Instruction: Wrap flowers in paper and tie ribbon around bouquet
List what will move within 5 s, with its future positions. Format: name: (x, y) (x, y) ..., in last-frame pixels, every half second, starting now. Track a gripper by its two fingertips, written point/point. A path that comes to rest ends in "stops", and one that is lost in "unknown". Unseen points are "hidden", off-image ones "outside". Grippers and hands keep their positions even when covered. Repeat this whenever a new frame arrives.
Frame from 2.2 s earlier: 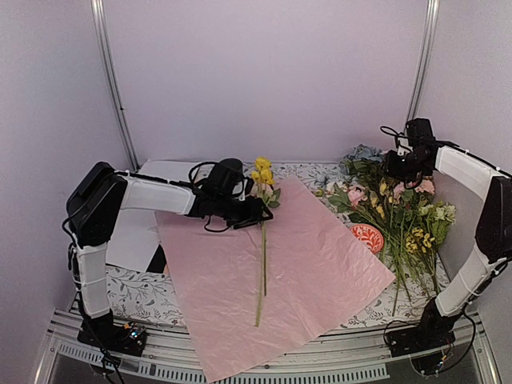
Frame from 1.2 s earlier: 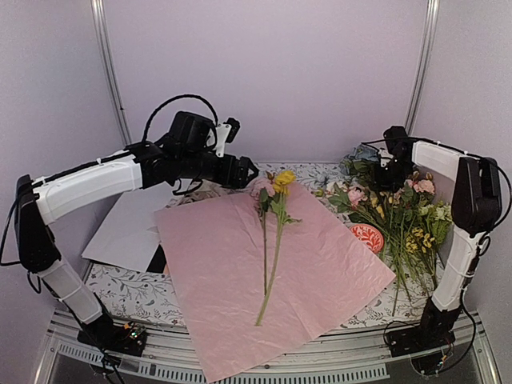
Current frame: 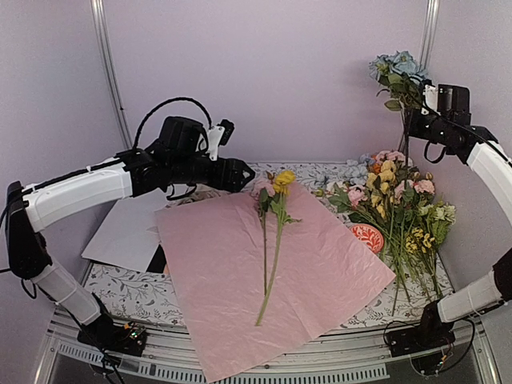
blue flower bunch: (400, 90) (278, 170) (256, 198) (244, 219) stops
pink peony stem with bud: (402, 222) (402, 222) (402, 222) (402, 222) (402, 222) (402, 222) (416, 196) (456, 117) (386, 157) (316, 196) (278, 218)
robot's left gripper: (226, 168)/(254, 175) (220, 184)/(247, 190) (212, 183)/(239, 188) (212, 183)/(240, 189) (214, 186)/(241, 191) stops
robot's right gripper: (405, 120)/(405, 120) (282, 194)/(282, 194) (268, 215)/(279, 221) (387, 158)/(397, 164) (397, 215)/(406, 219) (401, 222)/(406, 225) (412, 203)/(414, 204) (452, 115)/(454, 115) (311, 161)/(312, 162) (277, 202)/(279, 203) (304, 169)/(321, 175)

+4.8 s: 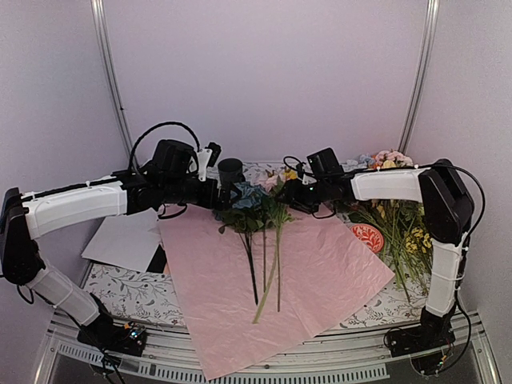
double pink flower stem: (393, 192) (393, 192) (393, 192) (392, 191) (398, 180) (409, 124) (294, 106) (267, 112) (254, 152) (249, 202) (251, 207)
robot's left gripper: (213, 189)/(240, 194) (212, 189)/(239, 194) (212, 188)/(239, 194) (211, 189)/(239, 194) (211, 190)/(238, 195) (212, 188)/(239, 194) (253, 184)/(269, 196) (266, 203)/(270, 207) (255, 233)/(256, 233) (250, 259)/(251, 259) (239, 258)/(252, 254)
robot's right gripper: (277, 197)/(292, 204) (373, 141)/(389, 149) (392, 194)/(401, 197) (392, 202)/(396, 203) (401, 196)/(402, 197) (422, 136)/(423, 137) (287, 164)/(287, 164) (261, 179)/(262, 179) (271, 191)/(277, 194) (294, 200)/(303, 203) (281, 213)/(292, 213)

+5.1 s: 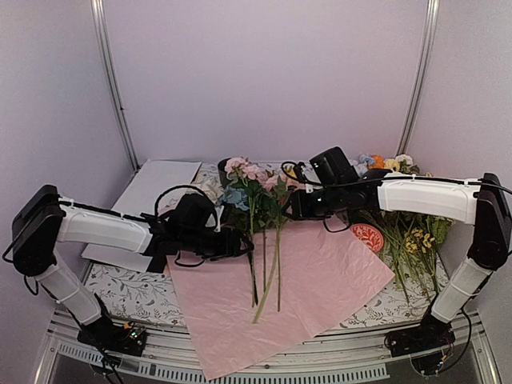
white flower stem: (354, 206) (354, 206) (354, 206) (354, 206) (354, 206) (376, 182) (405, 150) (434, 119) (378, 141) (317, 166) (266, 193)
robot's left gripper: (237, 251)/(253, 248) (219, 226)/(245, 224) (195, 225)/(221, 221) (195, 228)/(221, 224) (196, 230)/(222, 227) (196, 229)/(222, 227) (196, 229)/(222, 226) (196, 229)/(222, 226) (195, 227)/(221, 224) (193, 231)/(219, 228) (192, 231)/(217, 228)
robot's right gripper: (283, 211)/(295, 212) (351, 186)/(363, 189) (395, 201)/(405, 205) (387, 201)/(394, 203) (354, 203)/(363, 201) (352, 210)/(359, 207) (371, 182)/(372, 182) (438, 117)/(438, 117) (409, 92)/(409, 92) (281, 173)/(282, 173) (267, 181)/(272, 184)

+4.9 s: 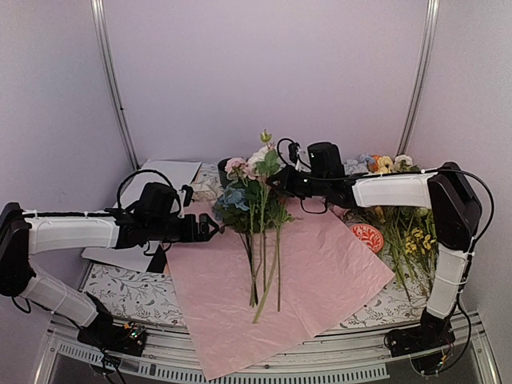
pink wrapping paper: (264, 270) (264, 270) (264, 270) (268, 269) (272, 268) (277, 267) (271, 270) stops
pink peony stem with bud: (278, 218) (281, 219) (298, 225) stops
double pink flower stem: (251, 208) (255, 208) stops
white flower stem: (263, 189) (287, 220) (307, 226) stops
robot's left gripper: (192, 231)/(217, 228) (187, 238)/(213, 235) (176, 259)/(200, 251) (181, 263)/(203, 252) (187, 270)/(207, 262) (196, 241)/(218, 242) (208, 249)/(231, 257) (195, 246)/(220, 247) (211, 258)/(228, 268) (240, 323)/(235, 362) (238, 363)/outside
robot's right gripper: (268, 180)/(270, 181) (285, 165)/(303, 167) (353, 223)/(376, 225) (351, 236)/(359, 237) (355, 211)/(355, 212) (354, 205)/(359, 206) (350, 225)/(364, 228) (293, 255)/(319, 232) (277, 341)/(287, 312) (278, 313)/(292, 300) (277, 312)/(292, 300)

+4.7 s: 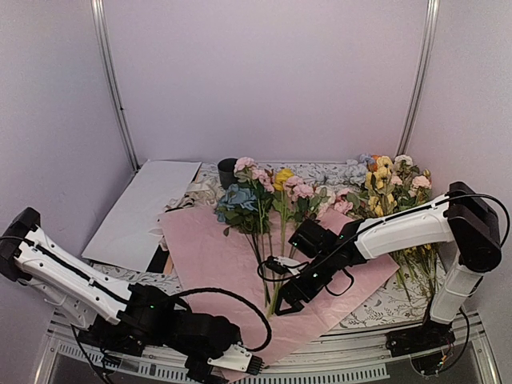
pink wrapping paper: (269, 271) (269, 271) (273, 265) (278, 259) (280, 256) (279, 254) (278, 253) (278, 252) (281, 250) stops
robot's left gripper: (240, 345)/(226, 381) (241, 359)/outside (238, 361)/(237, 363) (258, 309)/(258, 309) (268, 252)/(268, 252) (267, 248)/(267, 248) (260, 245)/(263, 251) (213, 242)/(231, 253) (197, 270)/(214, 272) (193, 285)/(211, 288) (237, 269)/(250, 279)
robot's right gripper: (277, 313)/(292, 300) (278, 311)/(292, 300) (280, 310)/(293, 300) (286, 281)/(299, 274) (289, 267)/(298, 257) (291, 278)/(301, 272) (299, 291)/(299, 291) (301, 289)/(302, 289) (309, 289)/(310, 289) (315, 286)/(315, 286) (313, 285)/(313, 285)

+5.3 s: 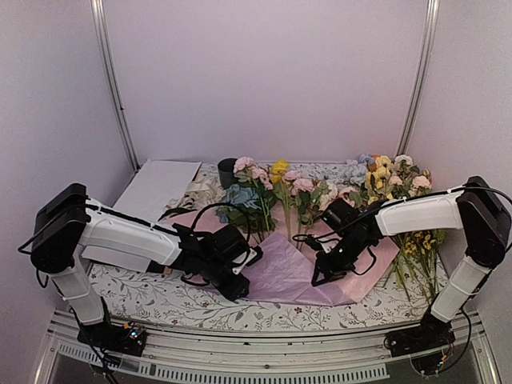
robot's left gripper: (236, 286)/(246, 295) (238, 287)/(248, 294) (223, 297)/(232, 301) (190, 276)/(197, 276) (243, 280)/(250, 284) (233, 294)/(239, 296) (234, 293)/(240, 296) (234, 292)/(240, 295) (251, 274)/(260, 278) (287, 275)/(297, 280) (287, 276)/(296, 281)
robot's right gripper: (314, 283)/(317, 282) (293, 279)/(297, 278) (316, 298)/(317, 298) (324, 297)/(324, 297) (327, 296)/(327, 296) (342, 296)/(343, 296) (363, 288)/(366, 288) (319, 261)/(321, 261) (326, 289)/(328, 289) (327, 286)/(329, 286) (340, 248)/(362, 252)

